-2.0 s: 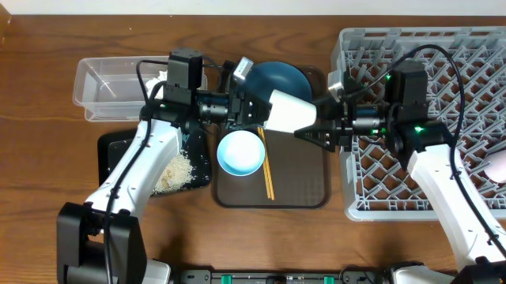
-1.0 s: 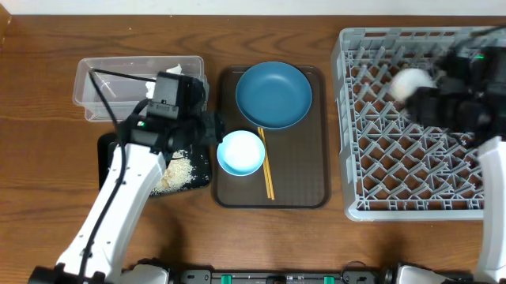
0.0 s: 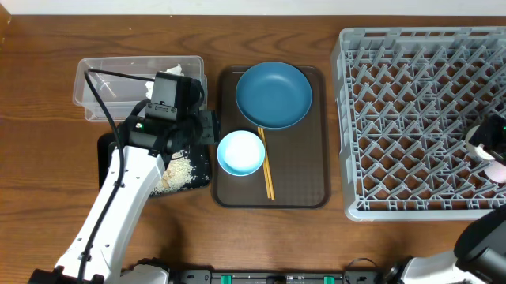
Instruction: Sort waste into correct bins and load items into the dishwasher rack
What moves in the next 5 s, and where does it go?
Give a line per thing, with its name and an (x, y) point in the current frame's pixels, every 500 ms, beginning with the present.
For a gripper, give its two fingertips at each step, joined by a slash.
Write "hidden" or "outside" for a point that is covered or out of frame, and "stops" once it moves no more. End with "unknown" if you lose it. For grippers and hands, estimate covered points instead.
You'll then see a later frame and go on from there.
dark blue plate: (274, 95) (274, 95) (274, 95) (274, 95) (273, 95) (276, 91) (318, 65) (399, 35) hidden hidden hidden
wooden chopstick: (263, 155) (263, 155) (263, 155) (263, 155) (263, 155) (264, 156) (278, 158) (292, 157) stops
wooden chopstick: (266, 156) (266, 156) (266, 156) (266, 156) (266, 156) (269, 156) (284, 155) (300, 154) stops
robot's left gripper: (201, 126)/(220, 125) (200, 126)/(221, 125) (195, 132)/(218, 131) (185, 140)/(210, 139) stops
robot's right gripper: (475, 141)/(498, 156) (468, 118)/(497, 139) (420, 68)/(448, 80) (310, 78)/(340, 74) (298, 97)/(318, 96) (307, 97)/(307, 97) (364, 47)/(364, 47) (487, 24)/(490, 24) outside outside outside

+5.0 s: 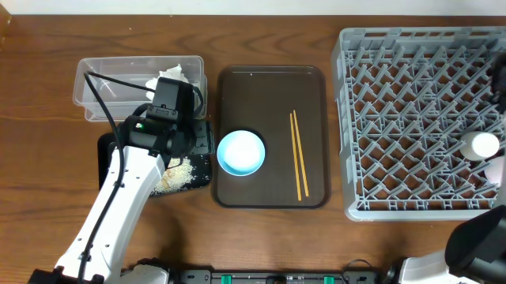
white cup: (479, 145) (479, 145) (479, 145) (479, 145) (477, 145) (474, 146) (471, 146) (468, 146) (467, 147) (462, 147) (461, 147)
wooden chopstick: (295, 157) (295, 157) (295, 157) (295, 157) (295, 157) (295, 157) (295, 157) (295, 157) (294, 157) (286, 157) (283, 157)
wooden chopstick: (300, 153) (300, 153) (300, 153) (300, 153) (300, 153) (300, 153) (300, 153) (300, 153) (299, 153) (293, 153) (290, 153)
grey dishwasher rack: (430, 124) (430, 124) (430, 124) (430, 124) (429, 124) (427, 123) (425, 123) (423, 122) (422, 122) (419, 122) (417, 122)
pink cup: (500, 170) (500, 170) (500, 170) (500, 170) (499, 170) (497, 170) (494, 171) (492, 171) (491, 171) (487, 171) (486, 171)

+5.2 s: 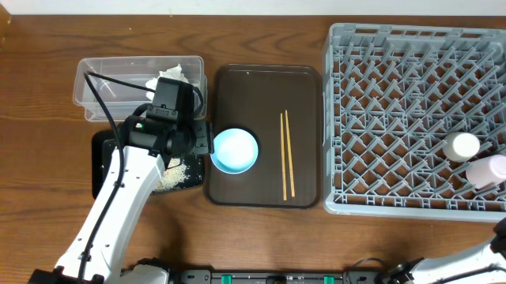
dark blue plate: hidden (504, 95) (495, 97) (485, 100) (486, 100) (486, 100) (495, 89) (501, 65) (504, 41) hidden hidden
robot's right gripper: outside outside (450, 84)/(465, 84) outside outside outside outside outside outside outside outside

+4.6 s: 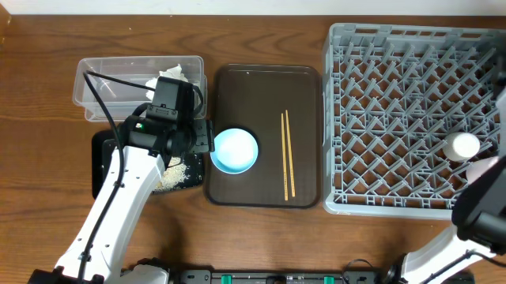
white cup: (461, 147) (461, 147) (461, 147) (461, 147) hidden (461, 147) (461, 147) (473, 144) stops
pink cup: (486, 172) hidden hidden (486, 172) hidden (486, 172) (486, 172) (496, 168) stops
robot's left gripper: (185, 138)/(211, 136) (185, 138)/(211, 136) (185, 137)/(212, 135) (185, 137)/(212, 135) (185, 137)/(212, 135) (185, 138)/(211, 136) (185, 139)/(211, 137) (185, 139)/(211, 137) (185, 139)/(211, 137) (150, 154)/(176, 146) (125, 165)/(150, 151)
robot's right gripper: outside outside outside (476, 51)/(504, 43) (385, 71)/(403, 67) (324, 105)/(331, 102) (326, 149)/(327, 149) (338, 146)/(340, 145) (316, 134)/(329, 131) (262, 130)/(278, 122) (254, 144)/(264, 141)

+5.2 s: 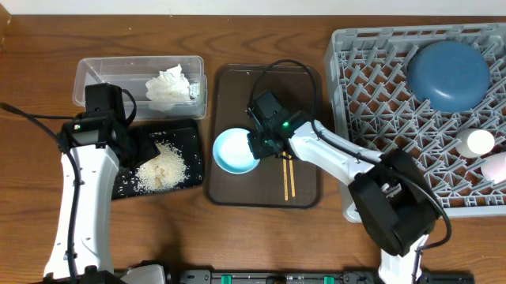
light blue bowl: (236, 151) (261, 126) (337, 68) (387, 46) (398, 55) (398, 62) (385, 73) hidden hidden (371, 82) (371, 82)
robot's right gripper: (256, 146)/(263, 144) (268, 137)/(268, 137) (374, 50)/(374, 50) (437, 23)/(437, 23) (427, 44)/(427, 44) (412, 52)/(413, 51) (407, 76)/(411, 73) (376, 100)/(394, 92) (319, 93)/(345, 84) (287, 136)/(306, 130) (287, 155)/(302, 152)

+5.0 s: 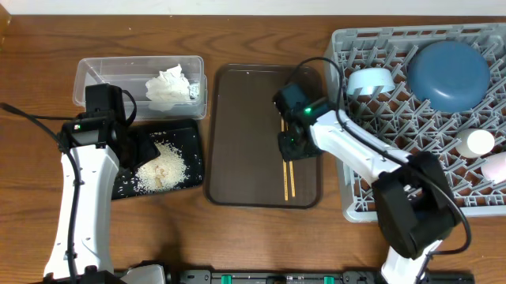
wooden chopstick: (290, 153) (290, 153) (292, 153) (294, 153) (299, 147) (323, 122) (361, 124) hidden hidden hidden hidden
robot's right gripper: (287, 155)/(302, 152) (286, 159)/(302, 157) (290, 164)/(306, 162) (297, 164)/(299, 163) (297, 165)/(297, 165) (331, 129)/(331, 129) (361, 142)/(361, 142) (354, 150)/(358, 150) (351, 127)/(363, 126) (291, 129)/(308, 123) (274, 163)/(290, 159)

